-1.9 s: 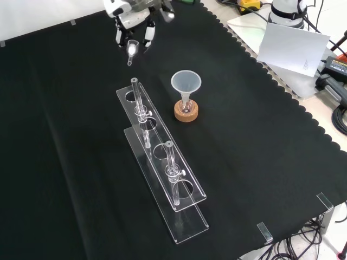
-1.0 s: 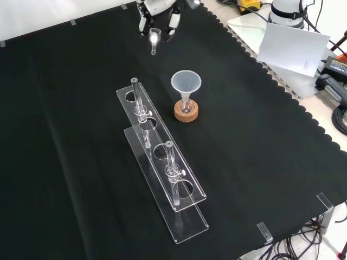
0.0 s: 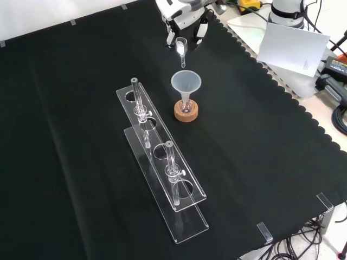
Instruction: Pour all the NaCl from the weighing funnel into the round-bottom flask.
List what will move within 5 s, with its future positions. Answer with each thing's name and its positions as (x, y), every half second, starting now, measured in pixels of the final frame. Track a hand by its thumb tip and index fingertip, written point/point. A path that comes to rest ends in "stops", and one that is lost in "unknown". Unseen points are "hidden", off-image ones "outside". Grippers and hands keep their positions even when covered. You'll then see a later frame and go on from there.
glass weighing funnel: (182, 50) (182, 52) (182, 53) (182, 53) (183, 54) (183, 53) (183, 51) (183, 49) (183, 50) (183, 56) (184, 59)
five-fingered robot hand: (192, 49)/(171, 49) (192, 51)/(171, 50) (191, 51)/(171, 51) (191, 51)/(170, 52) (191, 52)/(171, 53) (191, 50)/(171, 51) (191, 48)/(171, 48) (191, 45)/(171, 45) (191, 46)/(171, 47) (191, 51)/(171, 54) (191, 53)/(172, 57)

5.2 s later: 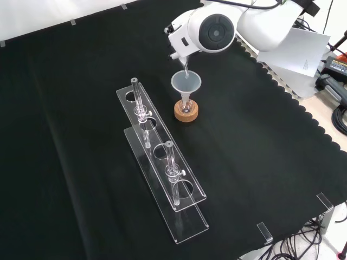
glass weighing funnel: (184, 60) (183, 59) (181, 58) (179, 58) (179, 58) (178, 58) (179, 58) (179, 58) (179, 58) (178, 56) (177, 55)
five-fingered robot hand: (191, 54)/(172, 57) (190, 54)/(172, 57) (189, 54)/(170, 56) (187, 53)/(169, 55) (187, 53)/(168, 56) (186, 53)/(168, 56) (186, 54)/(168, 57) (186, 54)/(168, 57) (186, 53)/(168, 56) (185, 52)/(167, 54) (184, 50)/(165, 52)

